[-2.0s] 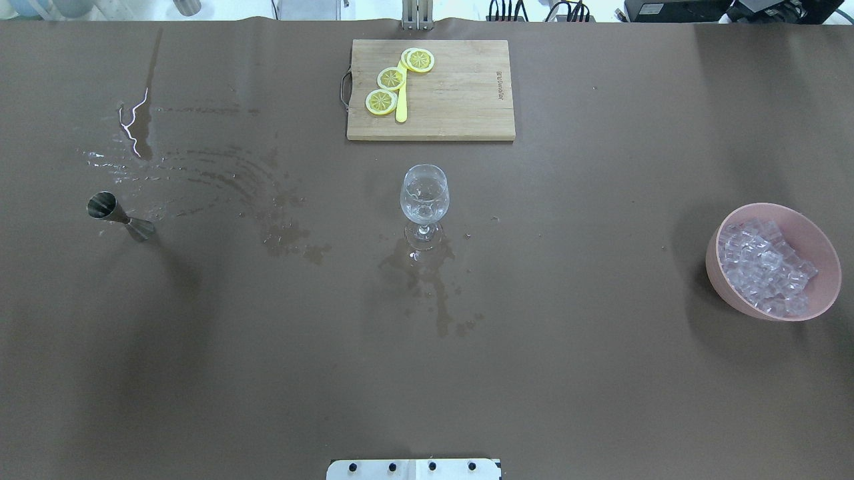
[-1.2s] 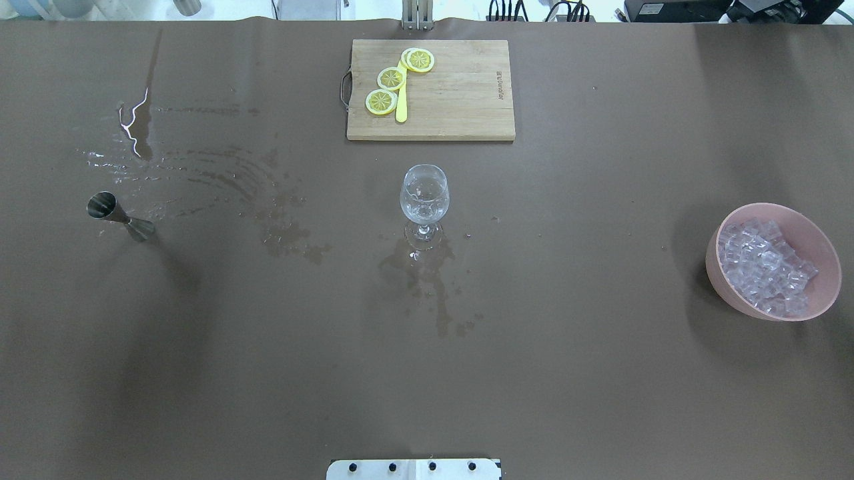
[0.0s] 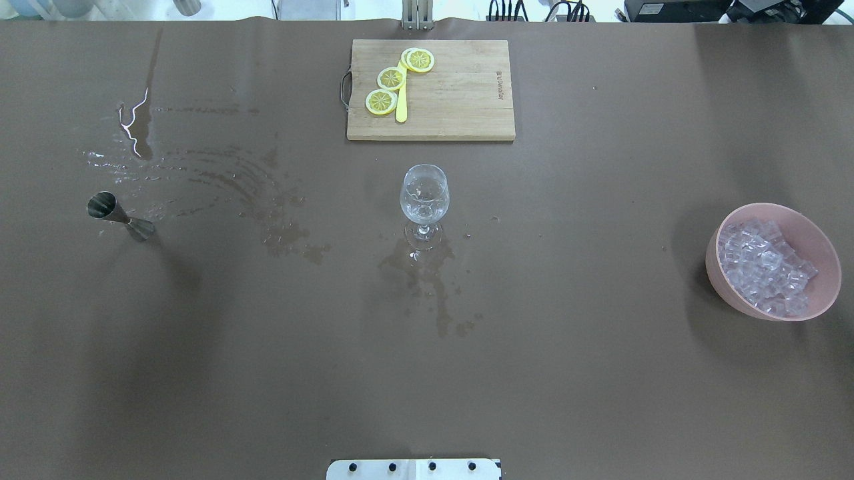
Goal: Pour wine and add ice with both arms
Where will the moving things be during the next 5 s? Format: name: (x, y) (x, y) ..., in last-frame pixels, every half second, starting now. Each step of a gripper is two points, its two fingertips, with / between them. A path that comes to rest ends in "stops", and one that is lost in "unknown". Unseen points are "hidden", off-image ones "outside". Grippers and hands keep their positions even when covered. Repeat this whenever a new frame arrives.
robot's left gripper: outside outside outside outside outside/(21, 170) outside/(14, 190) (9, 223)/(71, 215) (50, 254)/(109, 247) (58, 251)/(113, 245) (85, 245)/(137, 242) (108, 240)/(158, 238)

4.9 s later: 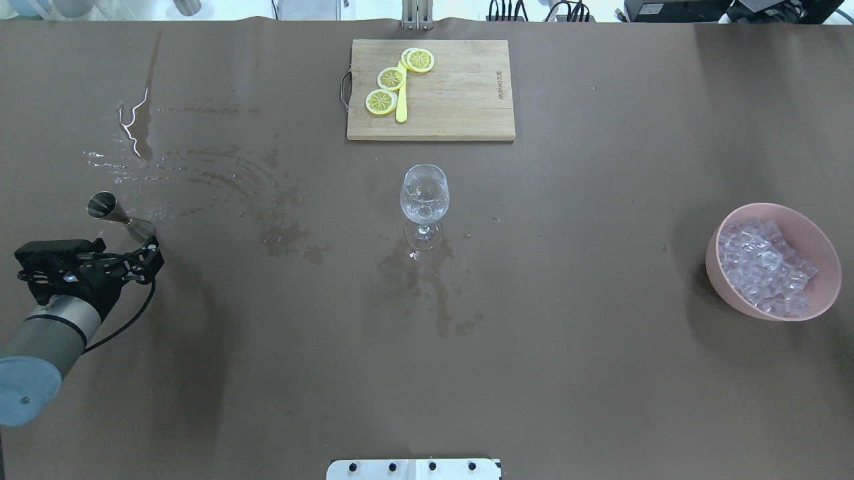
robot's left gripper: (105, 240)/(155, 239) (104, 233)/(154, 233) (97, 230)/(146, 230) (108, 229)/(153, 227) (112, 228)/(156, 228) (111, 227)/(155, 226) (106, 224)/(154, 223) (104, 222)/(154, 221) (109, 214)/(156, 212) (108, 210)/(151, 209) (119, 206)/(144, 205)

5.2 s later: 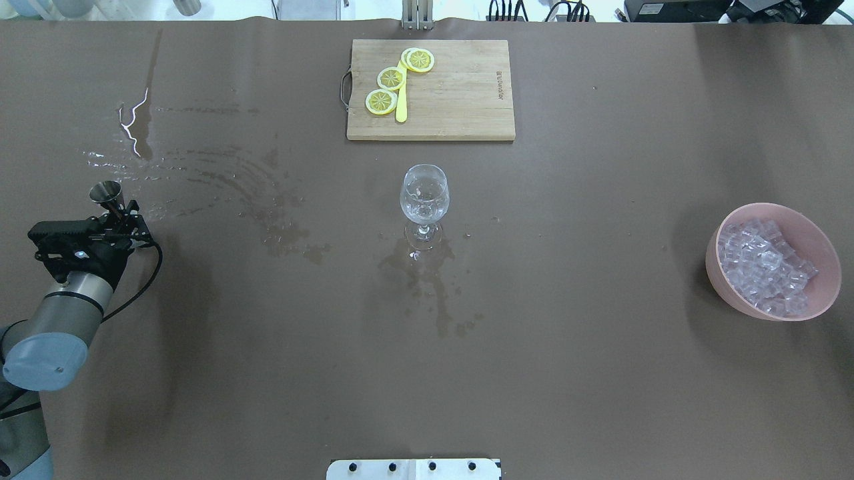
steel jigger: (117, 208) (111, 191) (123, 174) (145, 168) (181, 169) (241, 176) (301, 177) (336, 174) (361, 183) (378, 188) (380, 183)
robot's left gripper: (124, 203)/(137, 203) (120, 185)/(132, 185) (139, 167)/(151, 167) (158, 166)/(170, 167) (194, 158)/(206, 160) (255, 180)/(266, 184) (318, 178)/(329, 182) (342, 174)/(354, 178) (367, 187)/(378, 193) (386, 196)/(397, 203) (387, 191)/(397, 198)

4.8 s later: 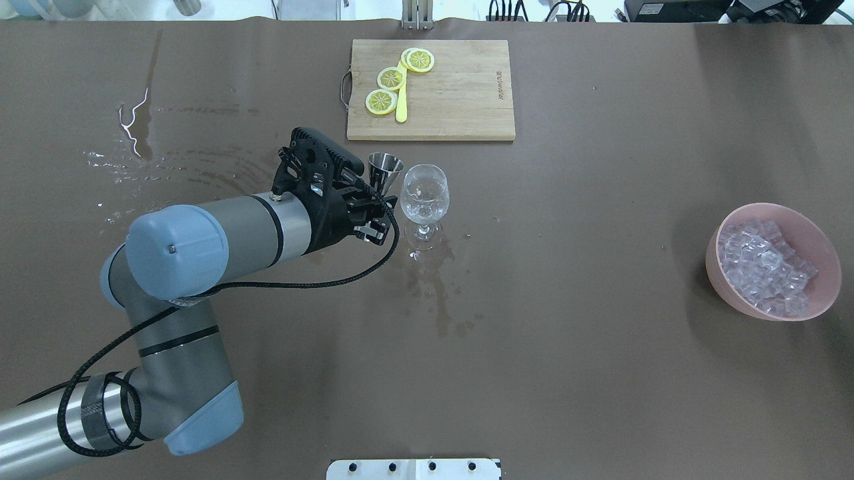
robot's left gripper: (386, 194)/(396, 201) (388, 188)/(398, 196) (384, 191)/(394, 199) (391, 189)/(402, 198) (389, 189)/(400, 198) (378, 190)/(388, 199) (383, 184)/(393, 193) (381, 176)/(391, 186) stops

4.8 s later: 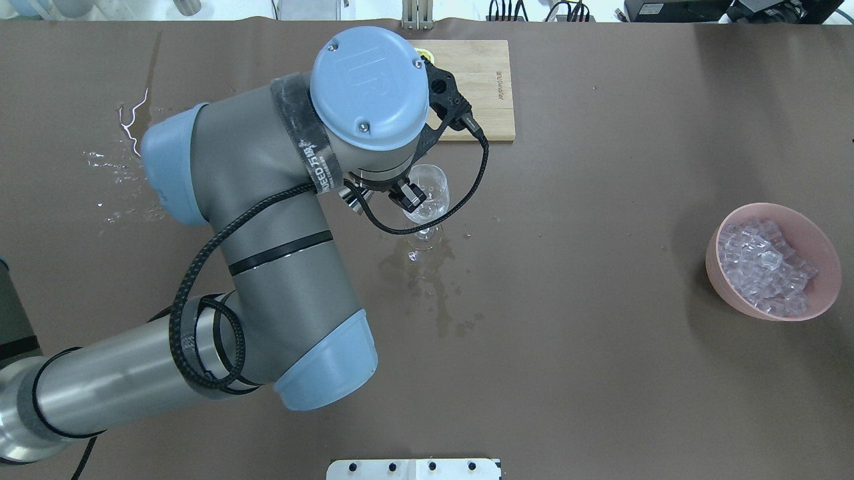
steel jigger: (384, 181) (390, 179) (396, 177) hidden hidden hidden (332, 160) (283, 121) (235, 81) (168, 89) (172, 142)
robot's left gripper: (377, 175)/(387, 185) (379, 174)/(389, 185) (378, 172)/(387, 184) (380, 170)/(389, 183) (387, 166)/(396, 179) (363, 173)/(371, 186) (335, 160)/(345, 171) (295, 120)/(307, 129) (240, 83)/(253, 90) (180, 96)/(192, 100) (183, 144)/(195, 146)
robot's right gripper: outside outside outside outside outside outside outside outside (851, 128)/outside (843, 121)/outside (834, 120)/outside

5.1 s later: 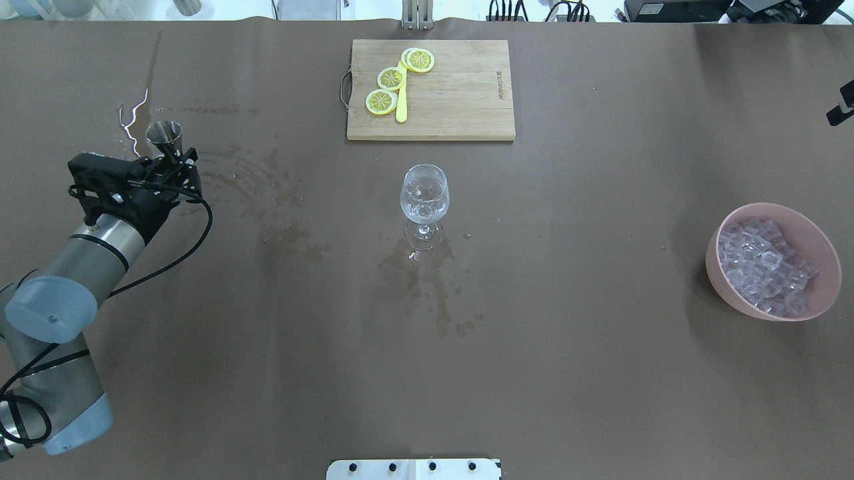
steel jigger: (172, 151) (177, 167) (188, 180) (196, 184) (199, 190) (201, 195) (202, 211) stops
robot's left gripper: (185, 149)/(197, 151) (186, 163)/(198, 166) (195, 173)/(206, 176) (202, 179)/(213, 181) (204, 189)/(215, 191) (206, 190)/(217, 192) (200, 189)/(228, 193) (194, 190)/(234, 198) (173, 199)/(222, 209) (135, 196)/(186, 209) (95, 158)/(146, 170)
robot's right gripper: (833, 121)/outside (829, 123)/outside (826, 125)/outside (825, 126)/outside (824, 127)/outside (823, 127)/outside (823, 127)/outside (822, 126)/outside (820, 123)/outside (820, 123)/outside (812, 138)/outside

